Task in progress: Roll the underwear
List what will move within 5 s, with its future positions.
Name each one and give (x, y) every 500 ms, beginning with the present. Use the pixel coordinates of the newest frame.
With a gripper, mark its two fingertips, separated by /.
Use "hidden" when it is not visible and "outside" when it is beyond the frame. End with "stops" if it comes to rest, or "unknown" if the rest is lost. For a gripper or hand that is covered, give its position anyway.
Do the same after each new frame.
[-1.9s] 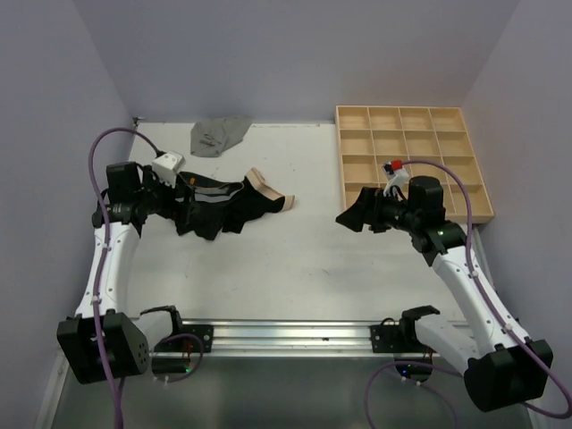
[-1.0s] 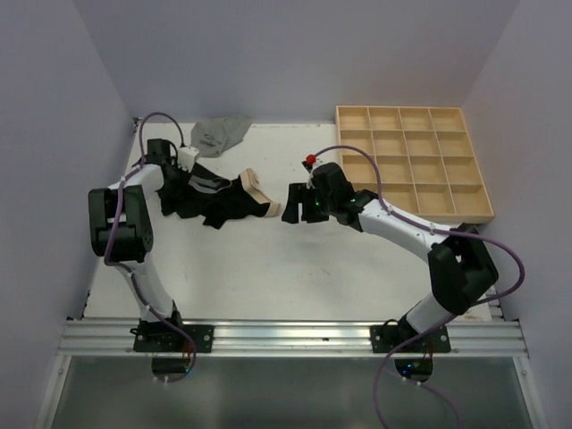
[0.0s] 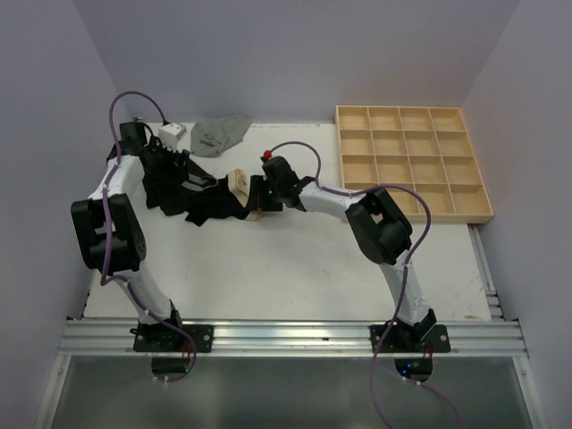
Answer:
black underwear with beige waistband: (219, 198) (235, 208) (256, 224) (269, 234) (272, 236) (267, 233) (263, 226) (265, 225) (262, 216) (259, 230) (256, 243)
robot's left gripper: (169, 168)/(188, 177) (173, 190)/(182, 193) (164, 174)/(183, 181) (243, 169)/(254, 182) (280, 191)/(287, 203) (275, 198)/(275, 198) (231, 186)/(231, 186) (219, 190)/(219, 190) (221, 175)/(221, 175) (213, 195)/(217, 201) (215, 206)/(225, 223)
robot's right gripper: (247, 208)/(260, 209) (270, 228)/(271, 228) (295, 242)/(295, 241) (310, 255)/(310, 255) (313, 257)/(313, 257) (320, 255)/(320, 254) (311, 230)/(312, 230) (318, 218)/(318, 218) (312, 191)/(312, 191) (303, 224)/(308, 215) (296, 244)/(299, 240)

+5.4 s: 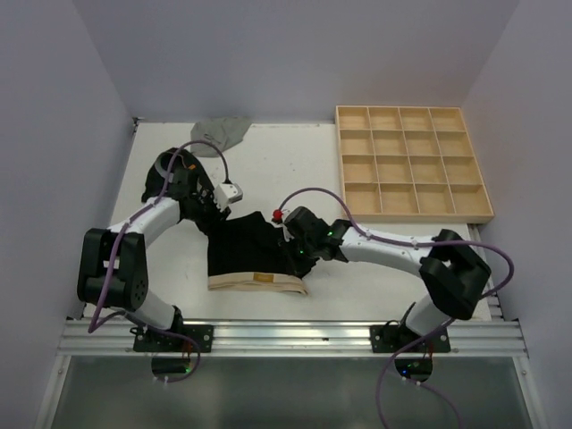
black underwear with beige waistband: (254, 255) (248, 251) (243, 247) (240, 244) (237, 244) (231, 242) (229, 239) (226, 236) stops
robot's left gripper: (219, 223)/(223, 229) (209, 247)/(210, 253) (222, 214)/(227, 227) (226, 211)/(232, 223) (234, 240)/(237, 256) (240, 255)/(244, 276) (239, 260)/(243, 275) (246, 274)/(246, 276) (242, 246)/(247, 260) (229, 238)/(237, 250) (231, 237)/(239, 252)
robot's right gripper: (288, 272)/(290, 271) (275, 241)/(277, 240) (275, 221)/(279, 220) (288, 255)/(295, 254) (277, 246)/(285, 248) (276, 242)/(277, 242) (273, 240)/(273, 240) (263, 231)/(263, 231) (277, 237)/(277, 237) (265, 236)/(265, 236) (254, 241)/(254, 241)

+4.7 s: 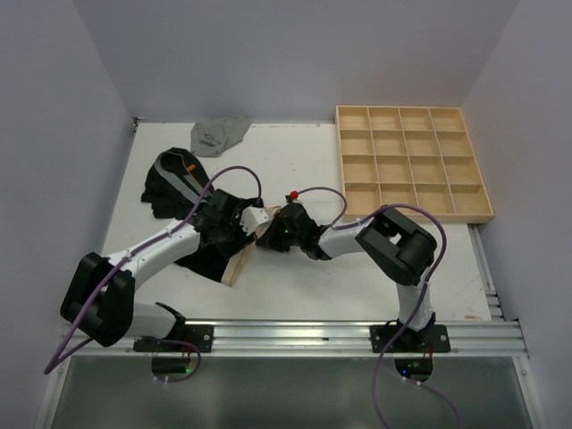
robot's left gripper: (230, 238)/(238, 251) (232, 237)/(240, 251) (233, 233)/(242, 247) (234, 234)/(243, 248) (233, 245)/(241, 260) (232, 256)/(236, 265) (230, 266)/(230, 266) (228, 258)/(234, 272) (239, 237)/(246, 249) (241, 238)/(248, 250) (241, 246)/(242, 247)
robot's right gripper: (257, 241)/(258, 241) (253, 241)/(253, 241) (251, 245)/(251, 245) (248, 248)/(248, 248) stops

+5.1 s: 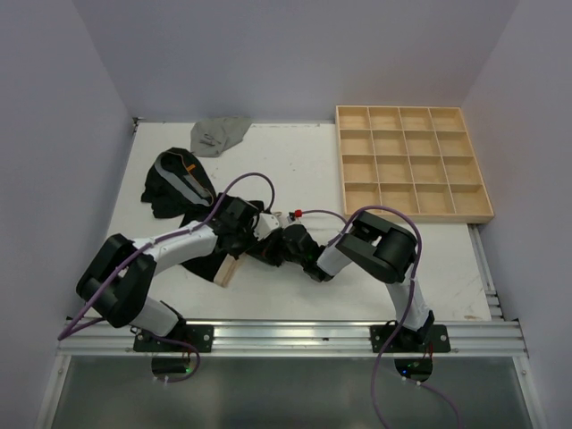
black underwear with beige waistband: (224, 239) (224, 239) (222, 240) (221, 240) (221, 240) (223, 244) (227, 247) (252, 256) (272, 263) stops
robot's left gripper: (241, 247)/(241, 247) (238, 251)/(238, 251) (235, 244)/(243, 258) (218, 259)/(218, 263) (218, 279)/(218, 282) (242, 250)/(242, 262) (225, 264)/(226, 269) (295, 269)/(295, 279) (264, 173)/(270, 188) (265, 188)/(271, 201) (273, 192)/(283, 202)
robot's right gripper: (248, 251)/(248, 251) (247, 251)/(247, 251) (247, 251)/(247, 251) (247, 251)/(247, 251) (247, 251)/(247, 251) (255, 240)/(255, 240) (287, 254)/(289, 255) (314, 257)/(320, 259) (319, 272)/(332, 276) (310, 272)/(315, 274) (316, 276)/(316, 276)

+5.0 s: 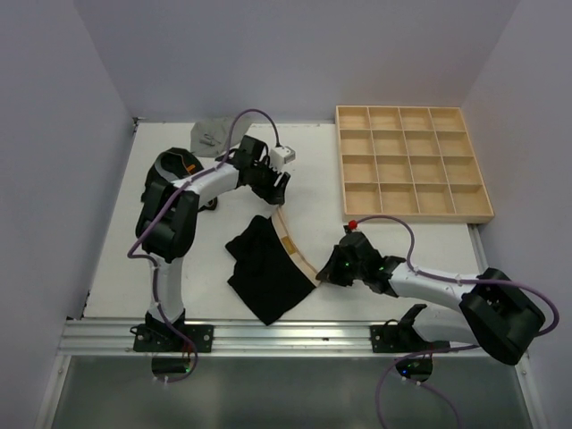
black underwear with beige waistband: (271, 265) (279, 268) (289, 270) (289, 270) (289, 269) (292, 205) (285, 226) (285, 249) (287, 239) (289, 231) (284, 230)
robot's left gripper: (272, 192)/(283, 202) (277, 199)/(289, 210) (281, 183)/(277, 201) (303, 208)/(289, 222) (290, 223)/(290, 223) (259, 167)/(259, 167) (232, 199)/(232, 199) (246, 225)/(247, 226) (228, 182)/(237, 191) (236, 207)/(241, 212) (241, 232)/(245, 235)
robot's right gripper: (317, 277)/(317, 277) (323, 280)/(323, 280) (337, 281)/(337, 281) (335, 280)/(335, 280) (337, 279)/(337, 279) (329, 202)/(329, 202) (339, 202)/(339, 202) (324, 219)/(324, 219) (323, 200)/(324, 200) (323, 194)/(328, 193) (324, 240)/(324, 240)

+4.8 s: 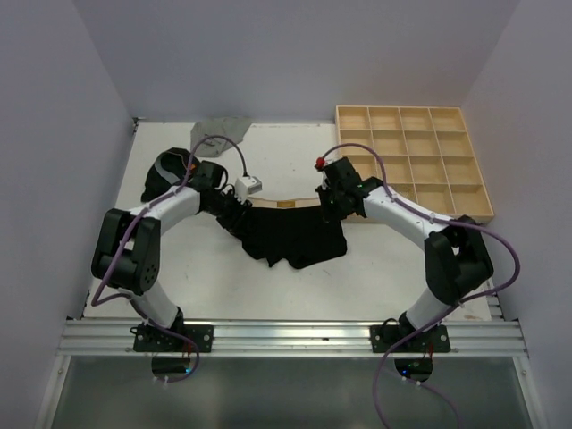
black underwear with beige waistband: (289, 231) (274, 230) (272, 249) (271, 257) (271, 257) (271, 259) (272, 269) stops
robot's left gripper: (243, 226)/(248, 231) (242, 209)/(248, 214) (219, 195)/(227, 202) (226, 216)/(234, 221) (232, 220)/(239, 225) (230, 221)/(230, 221) (221, 218)/(227, 224) (245, 208)/(252, 215) (250, 224)/(250, 224) (256, 243)/(258, 247) (234, 199)/(241, 209)
robot's right gripper: (323, 219)/(323, 219) (290, 259)/(290, 259) (271, 261)/(273, 261) (289, 234)/(290, 234) (286, 228)/(286, 228) (290, 234)/(290, 234) (290, 244)/(294, 244) (299, 214)/(306, 213) (299, 223)/(305, 222) (300, 226)/(307, 224) (299, 223)/(309, 220)

